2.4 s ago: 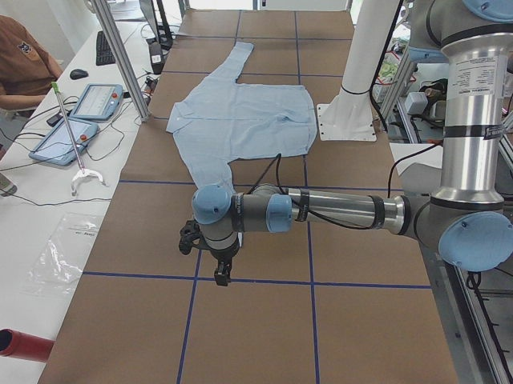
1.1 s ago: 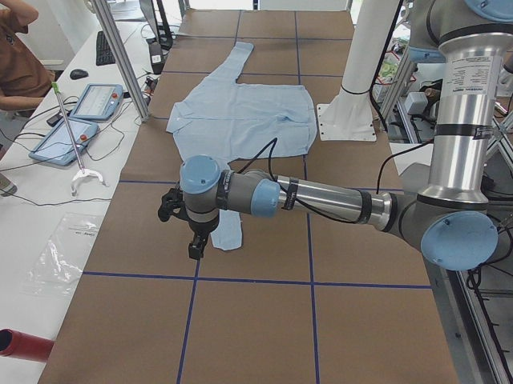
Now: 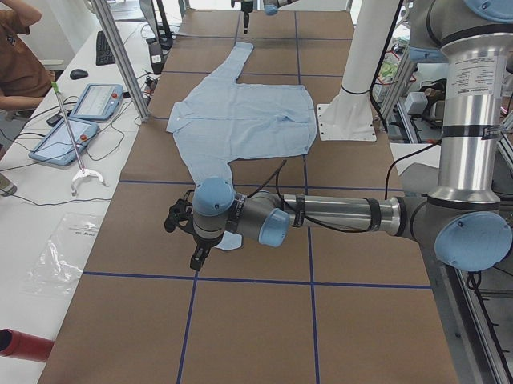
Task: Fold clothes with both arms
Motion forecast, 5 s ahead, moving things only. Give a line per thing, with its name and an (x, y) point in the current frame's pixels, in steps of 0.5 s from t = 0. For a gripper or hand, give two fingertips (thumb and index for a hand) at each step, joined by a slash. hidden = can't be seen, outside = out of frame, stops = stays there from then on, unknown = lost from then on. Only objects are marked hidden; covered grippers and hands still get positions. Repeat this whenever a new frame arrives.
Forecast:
hand on the left: outside outside outside (48, 95)/(51, 98) (45, 98)/(48, 102) (39, 103)/(42, 107) (39, 103)/(42, 107) (39, 103)/(42, 107) (40, 101)/(44, 105) (42, 99)/(46, 103) (42, 96)/(47, 100)
robot's right gripper: (247, 34)/(247, 29) (248, 42)/(248, 36) (250, 46)/(250, 41) (251, 47)/(250, 43) (251, 48)/(251, 45) (251, 47)/(251, 47) (248, 44)/(248, 44) (238, 40)/(238, 40) (221, 39)/(221, 39) (217, 53)/(217, 53) (218, 78)/(218, 78)

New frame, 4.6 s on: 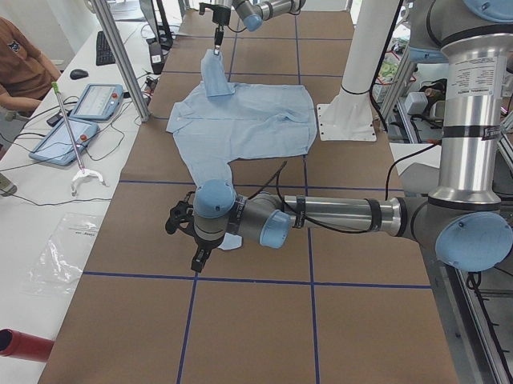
hand on the left: (42, 99)/(46, 102) (42, 96)/(47, 99) (43, 93)/(48, 96) (39, 92)/(44, 96) (31, 94)/(35, 99) (24, 96)/(29, 102) stops
hand on the right: outside outside outside (35, 92)/(31, 99) (26, 92)/(23, 99) (19, 92)/(15, 100) (21, 91)/(16, 99) (22, 91)/(17, 98) (22, 91)/(17, 98) (19, 91)/(14, 98) (17, 91)/(12, 97)
robot's left gripper: (201, 265)/(213, 238) (201, 266)/(214, 240) (202, 267)/(214, 241) (201, 266)/(213, 239) (201, 261)/(210, 233) (222, 261)/(226, 234) (235, 248)/(236, 224) (227, 248)/(229, 226) (222, 250)/(224, 231) (222, 252)/(223, 235) (222, 254)/(223, 238)
robot's right gripper: (217, 55)/(217, 55) (218, 82)/(218, 82) (216, 117)/(216, 116) (223, 133)/(222, 129) (224, 126)/(223, 118) (224, 99)/(224, 89) (234, 76)/(232, 66) (237, 69)/(235, 60) stops

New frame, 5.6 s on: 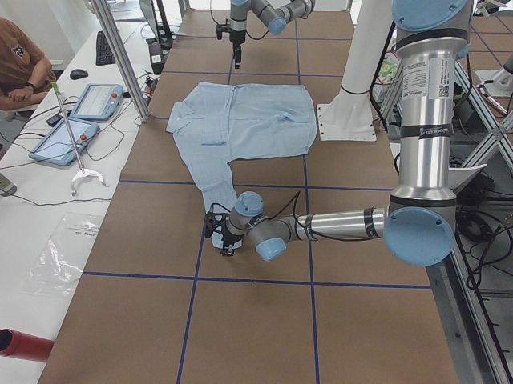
light blue long-sleeved shirt: (236, 136) (236, 136) (236, 136) (237, 134) (237, 132) (238, 128) (239, 124) stops
hand on the left: (23, 99)/(30, 102) (26, 97)/(33, 100) (28, 96)/(35, 99) (35, 96)/(40, 98) (42, 97)/(46, 98) stops
robot's left gripper: (223, 253)/(224, 240) (224, 251)/(224, 241) (224, 248)/(224, 242) (224, 238)/(224, 237) (224, 198)/(224, 198) (213, 142)/(213, 141) (212, 100)/(212, 100) (203, 79)/(203, 79) (210, 85)/(210, 84) (224, 85)/(224, 85) (224, 86)/(224, 86)
robot's right gripper: (238, 69)/(236, 60) (238, 69)/(236, 60) (238, 69)/(236, 60) (236, 67)/(235, 58) (234, 57)/(233, 48) (237, 43)/(236, 35) (246, 36)/(246, 28) stops

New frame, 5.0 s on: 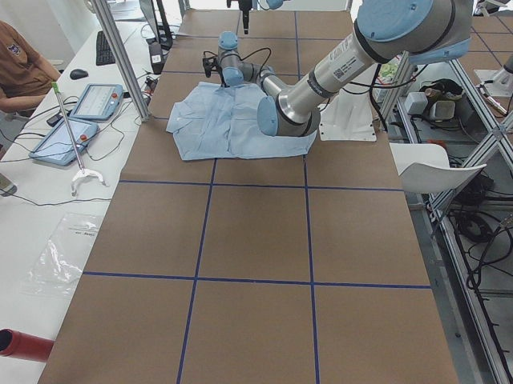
robot's left gripper: (224, 86)/(224, 86) (220, 86)/(220, 86) (221, 90)/(219, 80) (230, 98)/(228, 82) (246, 114)/(245, 98) (259, 126)/(259, 109) (260, 126)/(261, 109) (261, 125)/(261, 107) (261, 124)/(261, 107) (261, 125)/(261, 108) (279, 134)/(278, 117)
robot's right gripper: (247, 35)/(247, 27) (247, 35)/(247, 27) (245, 35)/(246, 27) (244, 37)/(245, 30) (254, 48)/(255, 42) (275, 68)/(276, 61) (292, 84)/(292, 76) (295, 89)/(295, 82) (298, 90)/(298, 84) stops

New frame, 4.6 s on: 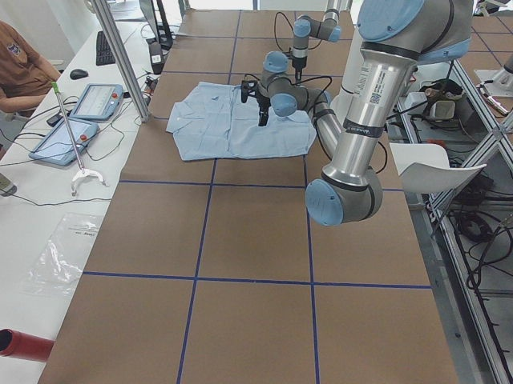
robot's left gripper: (261, 126)/(261, 108) (284, 135)/(282, 119) (309, 149)/(305, 134) (307, 156)/(303, 144) (302, 156)/(299, 147) (300, 154)/(298, 146) (301, 153)/(298, 146) (303, 156)/(300, 149) (302, 153)/(302, 151) (301, 147)/(301, 147) (297, 144)/(297, 144)
robot's right gripper: (298, 89)/(298, 88) (297, 87)/(297, 87) (295, 83)/(295, 83) (294, 83)/(294, 83) (294, 83)/(294, 83) (293, 82)/(293, 82) (292, 81)/(292, 81) (292, 81)/(292, 81) (292, 81)/(292, 81) (290, 80)/(290, 80) (287, 75)/(287, 75)

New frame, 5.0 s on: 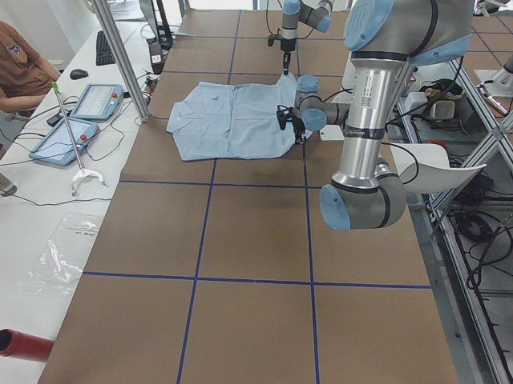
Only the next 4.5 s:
light blue long-sleeved shirt: (240, 121) (238, 120) (237, 120) (235, 119) (229, 119) (222, 119) (215, 119) (212, 118) stops
robot's left gripper: (297, 144)/(297, 144) (295, 147)/(294, 147) (294, 148)/(294, 148) (292, 143)/(292, 143) (277, 128)/(277, 128) (257, 120)/(257, 120) (232, 121)/(232, 120) (203, 129)/(203, 129) (191, 137)/(191, 136) (187, 141)/(187, 141)
robot's right gripper: (287, 75)/(287, 75) (285, 74)/(285, 74) (282, 71)/(282, 71) (279, 69)/(279, 69) (270, 63)/(270, 63) (247, 62)/(247, 61) (221, 56)/(221, 56) (208, 61)/(209, 61) (206, 65)/(206, 65) (204, 67)/(204, 67)

